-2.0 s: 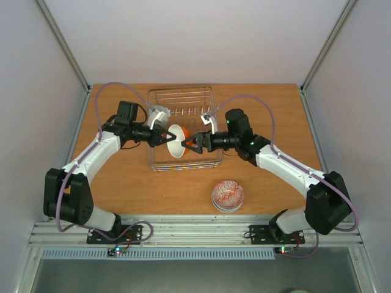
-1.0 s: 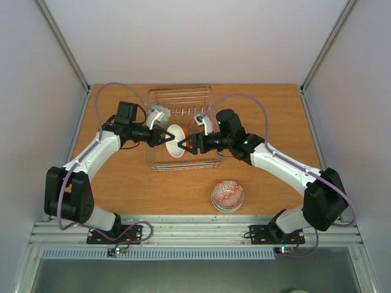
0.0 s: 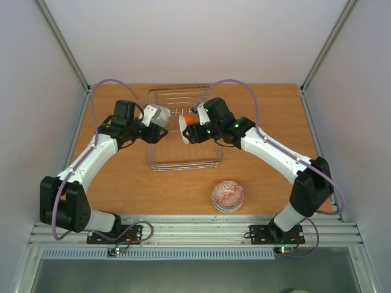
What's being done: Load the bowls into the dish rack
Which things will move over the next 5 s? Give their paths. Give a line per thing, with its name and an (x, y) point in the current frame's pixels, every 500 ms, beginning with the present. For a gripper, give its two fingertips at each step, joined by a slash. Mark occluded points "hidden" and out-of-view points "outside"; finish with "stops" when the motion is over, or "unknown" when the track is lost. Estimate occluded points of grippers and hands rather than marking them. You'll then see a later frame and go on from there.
orange bowl with white inside: (189, 128) (185, 115) (178, 111) (173, 109) (171, 110) (170, 113) stops
robot's left gripper: (155, 124)/(165, 127) (148, 122)/(160, 124) (147, 121)/(159, 124) (147, 120)/(159, 123) (147, 120)/(159, 123) (147, 120)/(159, 123) (147, 120)/(159, 123) (157, 119)/(168, 123) (151, 121)/(163, 124) stops
robot's right gripper: (179, 132)/(189, 121) (173, 120)/(184, 109) (169, 114)/(180, 103) (165, 111)/(176, 100) (163, 112)/(173, 101) (163, 115)/(172, 103) (158, 122)/(169, 107) (167, 122)/(179, 105) (201, 136)/(215, 122) (230, 172)/(239, 167) (234, 189)/(240, 186)

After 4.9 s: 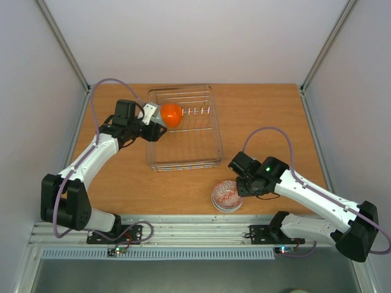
blue and red patterned bowl: (228, 194) (227, 194) (225, 188) (220, 178) (197, 162) (181, 142) (177, 140) (175, 139) stops
robot's left gripper: (153, 122)/(164, 125) (153, 122)/(164, 125) (153, 122)/(164, 125) (154, 124)/(166, 127) (162, 127)/(172, 132) (163, 129)/(174, 134) (168, 131)/(168, 131) (167, 131)/(167, 131) (161, 128)/(161, 128) (165, 130)/(165, 130) (166, 131)/(166, 131)
robot's right gripper: (234, 187)/(241, 184) (232, 189)/(236, 187) (233, 188)/(233, 187) (228, 171)/(229, 171) (203, 150)/(203, 150) (186, 130)/(186, 130) (183, 128)/(183, 127) (179, 129)/(182, 125) (177, 128)/(187, 116) (173, 147)/(185, 129) (174, 148)/(183, 130)

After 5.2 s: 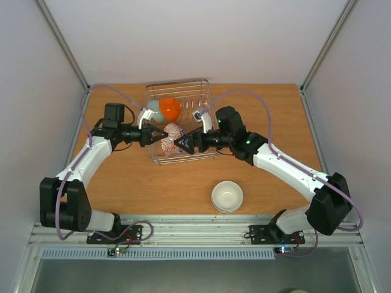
blue and red patterned bowl: (174, 140) (174, 140) (173, 139) (176, 134) (185, 118) (185, 105) (182, 104) stops
robot's left gripper: (166, 131)/(166, 131) (165, 131)/(165, 131) (164, 130)/(164, 130) (162, 128)/(166, 130) (151, 124)/(162, 127) stops
robot's right gripper: (173, 145)/(182, 128) (172, 145)/(181, 129) (172, 143)/(178, 133) (173, 140)/(180, 129) (176, 118)/(187, 106) (177, 105)/(188, 94) (176, 106)/(186, 95) (178, 102)/(188, 91) (177, 100)/(187, 89) (176, 103)/(185, 92) (175, 104)/(185, 92)

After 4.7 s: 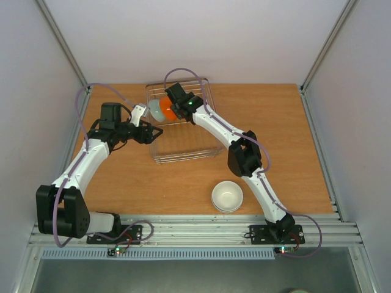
white bowl: (227, 196) (227, 196) (227, 196) (227, 196) (227, 196) (227, 196) (227, 196) (227, 196) (227, 196) (225, 195) (225, 179)
robot's right gripper: (176, 104)/(185, 93) (173, 105)/(186, 90) (174, 106)/(187, 90) (172, 111)/(185, 94) (174, 112)/(188, 95) (188, 117)/(204, 102) (224, 154)/(235, 147) (229, 181)/(235, 177) (230, 190)/(236, 187) (230, 190)/(231, 190) (233, 174)/(234, 173)

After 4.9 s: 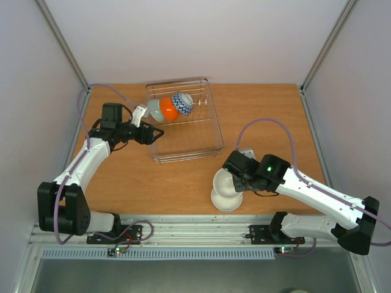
white bowl: (229, 183) (200, 158) (179, 143) (174, 138) (171, 135) (167, 135) (167, 139) stops
robot's left gripper: (150, 125)/(161, 128) (151, 126)/(162, 129) (151, 126)/(162, 129) (152, 127)/(162, 130) (156, 128)/(160, 130) (154, 129)/(155, 130) (158, 132)/(158, 132) stops
robot's right gripper: (234, 178)/(235, 177) (205, 148)/(206, 148) (181, 130)/(182, 129) (178, 126)/(179, 126) (174, 122)/(174, 121) (168, 123)/(169, 122) (167, 130)/(179, 114) (174, 139)/(184, 124) (170, 139)/(177, 126) (170, 141)/(177, 130) (169, 140)/(173, 132)

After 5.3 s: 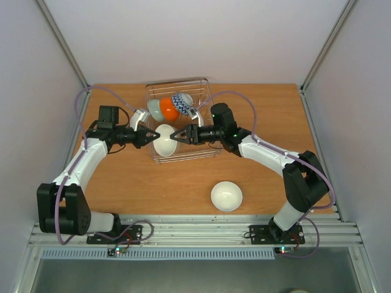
white bowl: (166, 140) (177, 136) (196, 114) (198, 104) (195, 102) (193, 102) stops
robot's left gripper: (157, 132)/(158, 132) (152, 126)/(162, 131) stops
robot's right gripper: (170, 140)/(173, 133) (173, 137)/(181, 129) (186, 108)/(199, 98) (190, 109)/(201, 98) (189, 101)/(200, 89) (187, 100)/(198, 88) (188, 97)/(199, 86) (188, 98)/(198, 87) (187, 98)/(197, 86) (185, 99)/(197, 86) (185, 100)/(197, 87)

